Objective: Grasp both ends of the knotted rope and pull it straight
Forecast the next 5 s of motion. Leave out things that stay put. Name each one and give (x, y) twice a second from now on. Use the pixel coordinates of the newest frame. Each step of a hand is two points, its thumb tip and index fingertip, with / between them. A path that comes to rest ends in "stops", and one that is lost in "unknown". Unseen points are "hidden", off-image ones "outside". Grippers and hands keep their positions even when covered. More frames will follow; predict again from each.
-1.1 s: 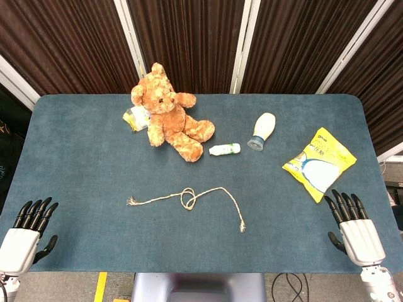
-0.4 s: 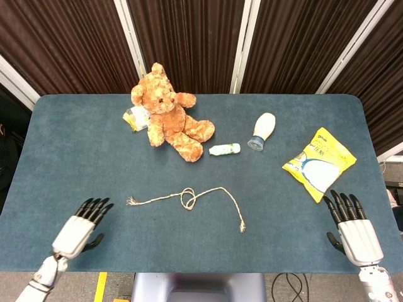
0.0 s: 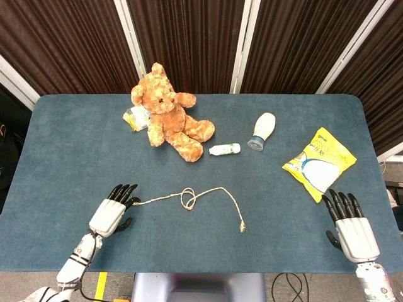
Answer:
beige twisted rope: (190, 200) (190, 200) (190, 200) (189, 200) (188, 201) (186, 201) (185, 201) (184, 201) stops
left robot hand: (130, 218)/(139, 201) (133, 210)/(137, 199) (134, 207)/(137, 199) (132, 206)/(135, 199) (129, 205)/(131, 199) (123, 206)/(125, 199) (119, 203)/(121, 197) (118, 202)/(120, 197) (117, 201)/(119, 196) stops
right robot hand: (327, 232)/(323, 196) (328, 230)/(324, 194) (330, 229)/(326, 193) (321, 230)/(316, 194) (307, 231)/(298, 198) (269, 236)/(258, 219) (242, 225)/(236, 218) (240, 223)/(235, 218) (238, 222)/(233, 218) stops

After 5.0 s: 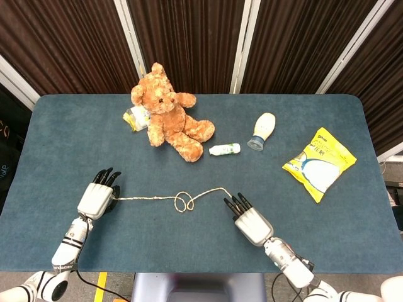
beige twisted rope: (182, 200) (180, 198) (185, 198) (192, 191) (196, 189) (195, 193) (191, 193) stops
large yellow and white bag: (320, 164) (320, 164) (320, 164) (320, 164) (320, 164) (320, 164) (320, 164) (321, 164) (325, 164) (330, 166) (329, 167)
left robot hand: (115, 200)/(117, 195) (105, 194)/(106, 190) (91, 189)/(93, 184) (83, 184)/(84, 179) (80, 185)/(81, 180) (82, 187)/(84, 182) (83, 186)/(84, 178) (80, 190)/(82, 174) (75, 193)/(79, 170) (73, 196)/(77, 168) (65, 208)/(67, 177)
right robot hand: (237, 221)/(234, 218) (254, 209)/(250, 204) (283, 197)/(280, 190) (301, 190)/(299, 183) (311, 194)/(309, 186) (309, 198)/(307, 189) (309, 198)/(303, 186) (314, 200)/(303, 179) (321, 213)/(311, 181) (324, 223)/(319, 184) (325, 226)/(326, 184)

